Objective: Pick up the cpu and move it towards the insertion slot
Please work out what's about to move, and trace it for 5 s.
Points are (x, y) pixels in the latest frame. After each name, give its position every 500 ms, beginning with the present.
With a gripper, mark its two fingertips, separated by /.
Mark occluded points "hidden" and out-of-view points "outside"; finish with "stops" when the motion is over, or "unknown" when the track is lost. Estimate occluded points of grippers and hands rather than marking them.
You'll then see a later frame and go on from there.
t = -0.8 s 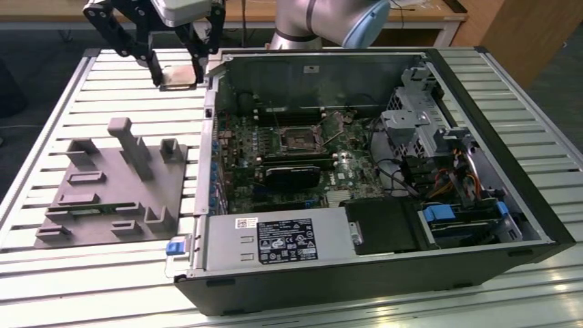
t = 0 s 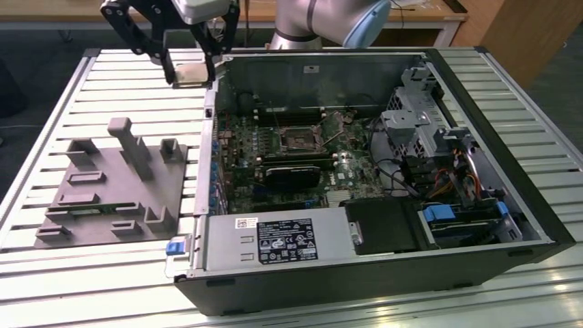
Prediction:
square silver CPU: (190, 76) (197, 74) (203, 72) (210, 70) (217, 69) (224, 67) (231, 66) (239, 65) (247, 64) (256, 63) (265, 61)
gripper: (213, 90)/(179, 92) (220, 88)/(186, 90) (225, 86)/(192, 87) (231, 84)/(198, 86) (237, 83)/(204, 85) (244, 82)/(211, 84) (250, 81)/(218, 83) (257, 80)/(225, 82) (265, 79)/(233, 80) (274, 78)/(242, 79) (282, 77)/(251, 78)

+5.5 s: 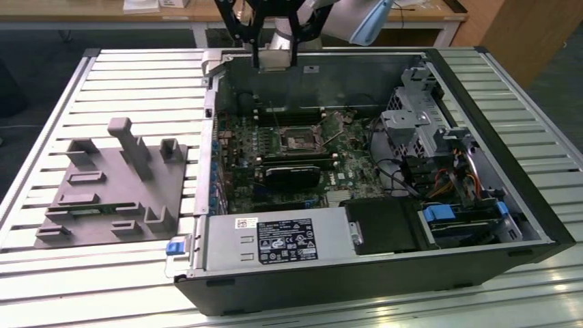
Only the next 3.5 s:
square silver CPU: (274, 60) (282, 56) (289, 53) (297, 49) (308, 48) (320, 48) stops
gripper: (290, 74)/(260, 75) (295, 69)/(265, 70) (301, 65)/(271, 66) (311, 62)/(282, 63) (322, 61)/(294, 62) (332, 61)/(304, 62) (337, 61)/(309, 62) (337, 61)/(309, 62)

